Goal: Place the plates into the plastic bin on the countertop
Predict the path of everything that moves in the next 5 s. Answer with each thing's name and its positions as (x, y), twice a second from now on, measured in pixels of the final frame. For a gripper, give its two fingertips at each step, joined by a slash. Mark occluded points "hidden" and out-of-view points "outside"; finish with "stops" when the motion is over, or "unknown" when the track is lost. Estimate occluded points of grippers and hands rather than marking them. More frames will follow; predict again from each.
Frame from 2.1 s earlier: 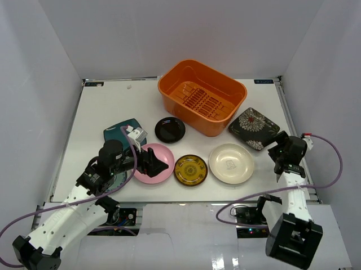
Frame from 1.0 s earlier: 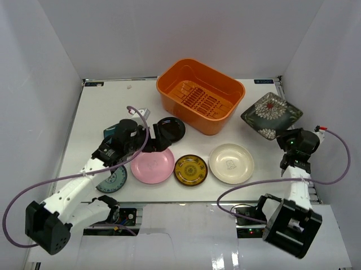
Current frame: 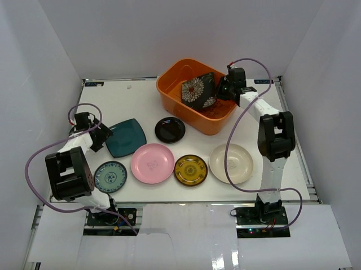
teal square plate: (125, 138) (127, 135) (130, 128) (129, 129) (125, 118) (141, 100) (181, 85) (203, 89) (204, 94) (201, 99) (201, 100)
cream round plate: (231, 164) (231, 164) (231, 164) (231, 164) (228, 161) (225, 158) (225, 159) (225, 159) (225, 159) (226, 153) (233, 122)
robot's left gripper: (102, 146)/(111, 135) (109, 138)/(111, 136) (113, 136)/(113, 136) (113, 135)/(113, 135) (110, 127)/(110, 127) (113, 107)/(113, 107) (163, 86)/(163, 86) (186, 83)/(186, 83) (186, 88)/(192, 82) (184, 76)/(195, 72) (165, 76)/(180, 78)
robot's right gripper: (212, 94)/(212, 95) (201, 79)/(214, 83) (215, 151)/(226, 154) (242, 151)/(255, 161) (236, 155)/(250, 163) (236, 152)/(251, 159) (236, 160)/(251, 167) (234, 160)/(248, 167) (235, 159)/(247, 165) (243, 162)/(244, 162) (258, 130)/(258, 130)

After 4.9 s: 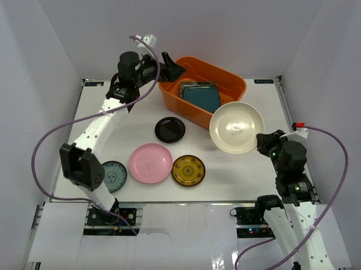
cream round plate: (236, 128) (213, 90) (203, 97) (202, 98) (202, 98) (202, 98) (200, 99) stops
small black round plate: (170, 130) (170, 130) (170, 130) (174, 128) (168, 116) (190, 78) (199, 96) stops
yellow patterned plate: (188, 170) (188, 170) (188, 170) (188, 170) (187, 171) (196, 163) (208, 115) (209, 97) (200, 98) stops
pink round plate: (151, 163) (151, 163) (151, 163) (151, 163) (148, 163) (148, 163) (148, 163) (148, 163) (148, 163) (148, 163) (163, 142)
robot's left gripper: (171, 67)/(185, 69) (143, 129)/(156, 122) (150, 130)/(159, 123) (161, 129)/(161, 129) (148, 122)/(148, 122) (175, 78)/(175, 78) (175, 86)/(188, 81) (130, 113)/(146, 116) (118, 147)/(134, 141) (112, 160)/(126, 150) (119, 139)/(136, 137)
robot's right gripper: (258, 135)/(259, 135) (233, 91)/(234, 92) (220, 88)/(235, 92) (201, 168)/(214, 168) (201, 169)/(201, 169) (212, 160)/(212, 160) (227, 111)/(227, 111) (211, 88)/(214, 88) (179, 121)/(194, 118) (161, 162)/(173, 159) (185, 128)/(185, 128)

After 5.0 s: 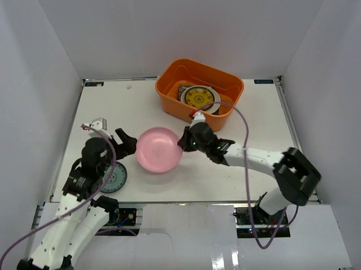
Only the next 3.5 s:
pink round plate: (159, 150) (194, 81) (199, 92) stops
small blue patterned plate: (110, 177) (110, 177) (110, 177) (116, 170) (132, 152) (197, 75) (204, 91) (204, 91)
robot's left gripper: (118, 144)/(135, 139) (133, 144)/(149, 149) (127, 143)/(144, 146) (108, 131)/(126, 132) (112, 133)/(129, 134) (127, 142)/(144, 143) (133, 142)/(149, 144) (140, 149)/(154, 152)
robot's right gripper: (179, 141)/(179, 141) (213, 86)/(214, 86) (165, 119)/(179, 117) (120, 174)/(130, 170) (145, 146)/(145, 146) (212, 77)/(214, 78) (212, 91)/(227, 94) (212, 170)/(223, 168)

